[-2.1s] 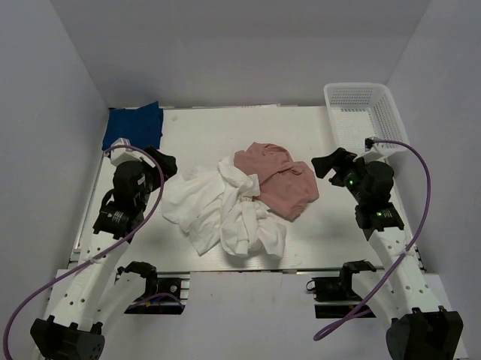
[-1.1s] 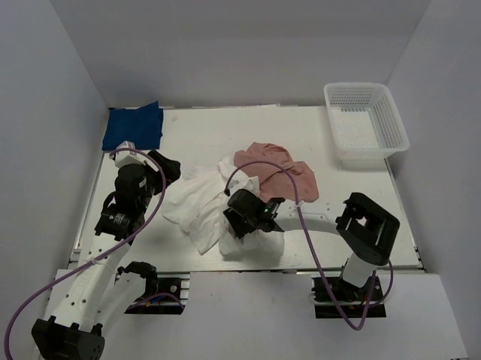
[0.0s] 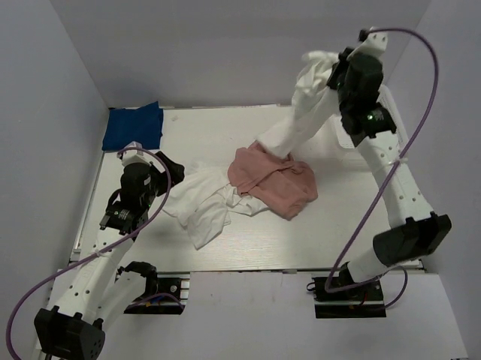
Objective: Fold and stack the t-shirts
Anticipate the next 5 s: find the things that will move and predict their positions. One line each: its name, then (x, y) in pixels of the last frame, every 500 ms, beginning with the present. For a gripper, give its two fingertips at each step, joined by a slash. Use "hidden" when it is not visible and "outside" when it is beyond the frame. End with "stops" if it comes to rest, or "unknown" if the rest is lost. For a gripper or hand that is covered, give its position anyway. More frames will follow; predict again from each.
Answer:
plain white t-shirt: (305, 106) (351, 86) (358, 125) stops
pink t-shirt: (274, 178) (274, 178) (274, 178) (274, 178) (273, 179) (282, 149) (335, 102) (372, 94) (365, 120) stops
robot's left gripper: (162, 178)/(182, 166) (159, 180)/(179, 167) (159, 185)/(180, 173) (164, 187)/(184, 175) (165, 191)/(185, 180) (167, 194)/(186, 182) (170, 188)/(190, 177) (171, 184)/(192, 174) (173, 190)/(193, 178) (158, 211)/(175, 194) (160, 211)/(174, 195)
robot's right gripper: (336, 67)/(338, 67) (385, 63)/(387, 64) (353, 108)/(372, 116) (306, 90)/(333, 90) (255, 173)/(270, 169) (276, 129)/(278, 129) (364, 57)/(366, 58) (410, 46)/(413, 47) (352, 118)/(372, 124) (305, 93)/(330, 91) (265, 159)/(286, 156)

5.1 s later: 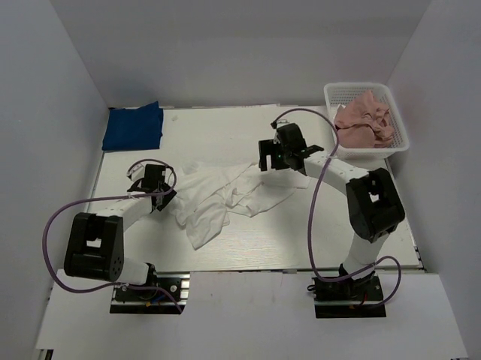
white t-shirt with cartoon print: (228, 195) (229, 191) (229, 175) (228, 158) (236, 200) (243, 216) (248, 207) (255, 193) (261, 178) stops
robot's left gripper: (166, 202)/(173, 195) (170, 186)/(170, 186) (154, 143)/(154, 143) (97, 134)/(97, 134) (170, 158)/(171, 157) (172, 195)/(190, 182) (187, 206)/(206, 196) (189, 220)/(210, 211) (195, 208)/(216, 205) (205, 202)/(205, 202) (209, 168)/(209, 168)
robot's right gripper: (260, 166)/(280, 163) (270, 166)/(270, 166) (296, 128)/(297, 128) (344, 129)/(345, 128) (304, 145)/(305, 146) (285, 173)/(307, 175) (276, 208)/(297, 211) (273, 158)/(293, 161) (276, 171)/(298, 171) (264, 214)/(285, 211) (254, 215)/(274, 214)

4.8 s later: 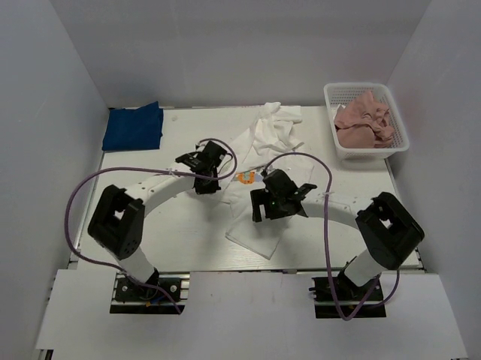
white t-shirt with cartoon print: (261, 178) (261, 179) (269, 180) (271, 181) (271, 181) (270, 181) (268, 179) (262, 166) (265, 145) (266, 160) (248, 187)
robot's left gripper: (210, 192)/(210, 192) (184, 159)/(184, 159) (161, 195)/(178, 179) (169, 179)/(189, 170) (176, 167)/(198, 172) (194, 170)/(196, 171) (190, 168)/(190, 168) (192, 163)/(192, 163) (158, 109)/(158, 109) (69, 133)/(69, 133) (157, 121)/(159, 120)
robot's right gripper: (254, 219)/(274, 215) (269, 214)/(288, 217) (295, 212)/(316, 218) (308, 200)/(329, 206) (305, 202)/(329, 205) (300, 229)/(324, 233) (297, 250)/(321, 253) (306, 213)/(306, 213) (379, 126)/(379, 126) outside (327, 48)/(327, 48)

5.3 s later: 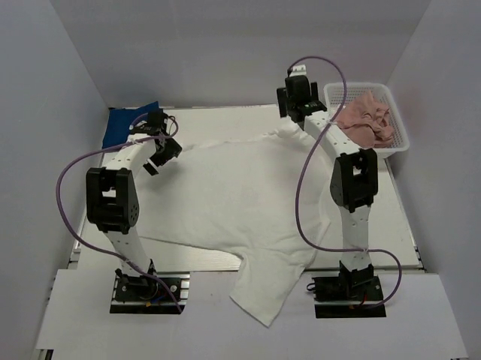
white t-shirt with cartoon print: (238, 202) (240, 192) (243, 186) (246, 181) (248, 180) (250, 179) (251, 178) (251, 178) (251, 176) (249, 169) (247, 158)
robot's left gripper: (158, 171)/(175, 157) (164, 165)/(182, 151) (171, 199)/(190, 187) (186, 209)/(206, 198) (159, 223)/(179, 207) (143, 233)/(159, 214) (157, 221)/(157, 221) (156, 223)/(156, 223) (157, 224)/(157, 224) (159, 203)/(159, 203) (159, 174)/(159, 174)
robot's right gripper: (288, 108)/(310, 105) (276, 154)/(298, 154) (285, 190)/(306, 195) (301, 171)/(321, 178) (294, 160)/(316, 163) (286, 206)/(309, 204) (282, 236)/(306, 231) (283, 275)/(304, 267) (290, 266)/(290, 266) (295, 214)/(295, 214) (293, 158)/(293, 158)

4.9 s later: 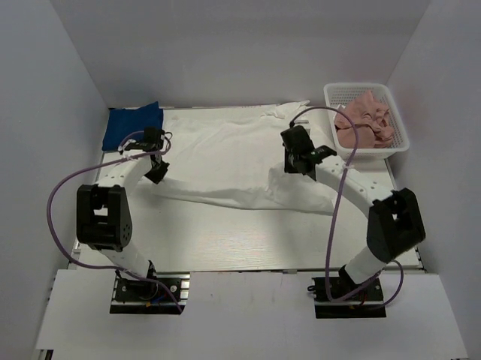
white t-shirt with cartoon print: (247, 160) (247, 157) (247, 156) (246, 155) (246, 154) (246, 154) (246, 154) (247, 156) (249, 160) (253, 169) (253, 169)
robot's left gripper: (159, 179)/(159, 179) (152, 171)/(165, 153) (160, 178)/(175, 161) (166, 184)/(182, 169) (161, 187)/(178, 173) (160, 189)/(177, 175) (158, 190)/(175, 176) (156, 194)/(174, 180) (154, 221)/(172, 205) (158, 216)/(175, 198) (167, 194)/(183, 178)
robot's right gripper: (292, 166)/(292, 166) (282, 145)/(303, 145) (272, 170)/(292, 172) (270, 156)/(289, 160) (281, 121)/(300, 127) (255, 158)/(274, 159) (238, 139)/(256, 140) (268, 166)/(286, 170) (290, 195)/(308, 203) (302, 206)/(321, 216) (295, 202)/(314, 210)

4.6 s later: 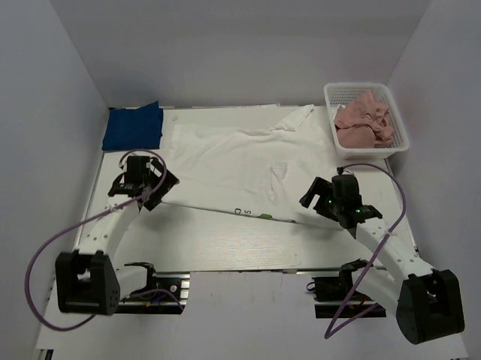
white t-shirt with cartoon print: (253, 169) (253, 169) (250, 180) (248, 187) (248, 187) (248, 187) (248, 187) (248, 187) (248, 187) (249, 186) (248, 194)
robot's left gripper: (161, 200)/(177, 182) (164, 196)/(180, 181) (157, 230)/(173, 212) (148, 176)/(165, 158) (153, 155)/(170, 144) (158, 151)/(162, 149) (160, 152)/(160, 152) (162, 152)/(162, 152) (162, 148)/(162, 148) (158, 145)/(158, 145) (156, 161)/(156, 161)
robot's right gripper: (301, 200)/(321, 209) (295, 202)/(313, 211) (298, 216)/(317, 225) (295, 171)/(314, 180) (288, 154)/(308, 161) (285, 156)/(305, 162) (280, 115)/(299, 122) (283, 109)/(298, 116) (286, 107)/(288, 108) (294, 110)/(294, 110) (312, 125)/(312, 125)

